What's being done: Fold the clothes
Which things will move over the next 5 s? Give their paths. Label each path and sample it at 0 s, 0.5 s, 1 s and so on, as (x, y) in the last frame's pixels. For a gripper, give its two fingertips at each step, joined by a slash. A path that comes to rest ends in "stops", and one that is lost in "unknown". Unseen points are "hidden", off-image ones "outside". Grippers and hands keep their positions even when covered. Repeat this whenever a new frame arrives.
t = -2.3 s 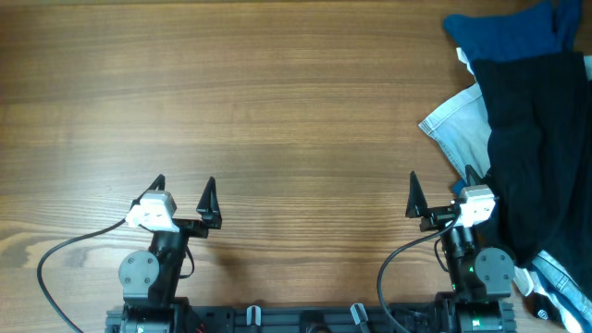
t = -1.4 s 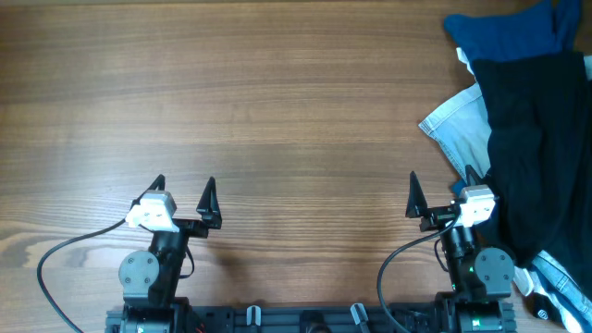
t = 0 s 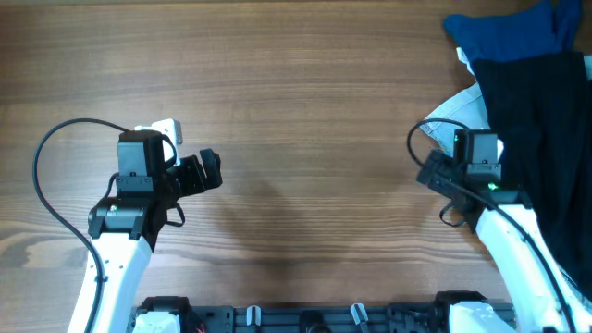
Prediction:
black shorts: (543, 157) (519, 155) (472, 155) (412, 158) (382, 148) (326, 130) (303, 124) (297, 131) (286, 144) (282, 145) (279, 142)
robot's left gripper: (174, 168)/(217, 160) (174, 168)/(217, 160) (173, 162)/(217, 154) (197, 149)/(236, 143) (290, 145)/(291, 145) (205, 142)/(234, 116) (245, 213)/(270, 198) (254, 217)/(254, 217) (198, 231)/(198, 231) (191, 233)/(191, 233) (186, 231)/(186, 231)
robot's right gripper: (431, 166)/(473, 186) (474, 203)/(480, 208) (349, 142)/(350, 142) (375, 111)/(420, 118) (409, 121)/(456, 136) (411, 131)/(458, 145) (409, 148)/(454, 165) (409, 151)/(454, 168) (409, 181)/(454, 200) (395, 208)/(395, 209) (404, 199)/(405, 199)

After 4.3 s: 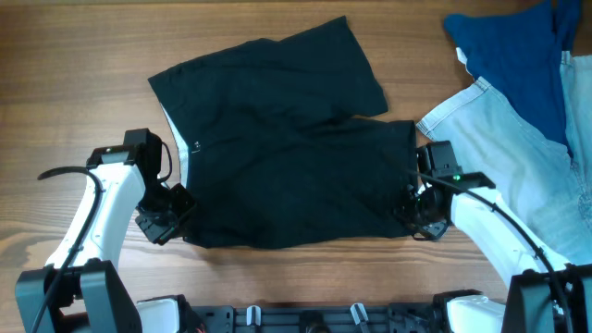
black shorts: (284, 146) (280, 143) (278, 143) (278, 150) (277, 156) (266, 124) (252, 110) (250, 119) (257, 131) (274, 141) (278, 143)
robot's left gripper: (192, 233)/(192, 233) (186, 235)/(186, 235) (175, 242)/(198, 221) (204, 276)/(216, 244) (201, 268)/(201, 268) (148, 152)/(148, 151) (137, 108)/(137, 108) (105, 140)/(108, 128) (164, 183)/(166, 180) (145, 179)/(148, 175) (147, 178)/(156, 167)
robot's right gripper: (391, 211)/(417, 226) (400, 210)/(400, 211) (410, 185)/(410, 185) (409, 186)/(410, 187) (411, 190)/(411, 190) (395, 73)/(395, 73) (336, 38)/(336, 38) (337, 86)/(369, 93) (359, 138)/(360, 138) (381, 132)/(393, 134) (360, 96)/(363, 97)

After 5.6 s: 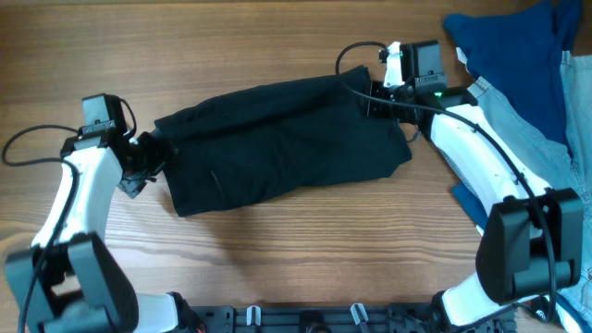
black shorts: (278, 143) (282, 144) (261, 149) (252, 153) (278, 154) (295, 158) (299, 162) (301, 165) (303, 167) (308, 170) (268, 135)
robot's left gripper: (145, 180)/(174, 153) (201, 166)/(201, 166) (169, 134)/(170, 134) (192, 120)/(192, 119) (233, 121)/(233, 121) (308, 127)/(314, 126) (264, 112)/(281, 107) (253, 124)/(272, 121) (254, 164)/(268, 161) (249, 130)/(283, 131) (293, 156)/(294, 156)
robot's right gripper: (358, 97)/(374, 99) (342, 127)/(355, 128) (274, 154)/(276, 153) (224, 187)/(228, 185) (330, 159)/(334, 158) (334, 165)/(339, 165) (374, 124)/(382, 125) (336, 185)/(342, 184) (354, 123)/(367, 123) (368, 100)/(391, 100) (369, 104)/(393, 104)

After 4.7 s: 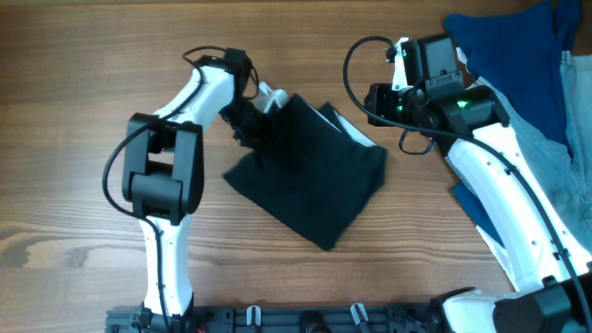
black shorts: (310, 171) (240, 110) (67, 109) (91, 125) (89, 125) (82, 124) stops
robot's left gripper: (274, 148)/(295, 149) (211, 110)/(211, 110) (29, 131)/(30, 131) (60, 157)/(62, 151) (55, 125)/(76, 98) (164, 121)/(165, 121) (146, 94)/(162, 88) (195, 152)/(239, 149) (183, 146)/(235, 148) (176, 155)/(229, 157) (176, 156)/(229, 158)
robot's right gripper: (368, 101)/(392, 101) (371, 105)/(395, 105) (372, 104)/(396, 105) (372, 107)/(396, 107) (372, 106)/(396, 106) (373, 112)/(397, 112) (366, 102)/(400, 104) (367, 106)/(413, 111) (404, 155)/(453, 155) (396, 157)/(444, 159) (427, 183)/(483, 176)

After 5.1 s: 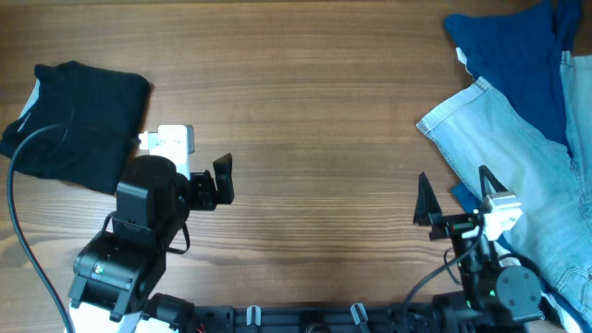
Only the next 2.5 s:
robot's left gripper: (176, 156)/(229, 158) (176, 156)/(229, 158) (176, 156)/(229, 158) (157, 196)/(204, 191) (154, 178)/(201, 176) (154, 178)/(201, 176)
robot's right gripper: (424, 173)/(479, 165) (399, 178)/(449, 166) stops

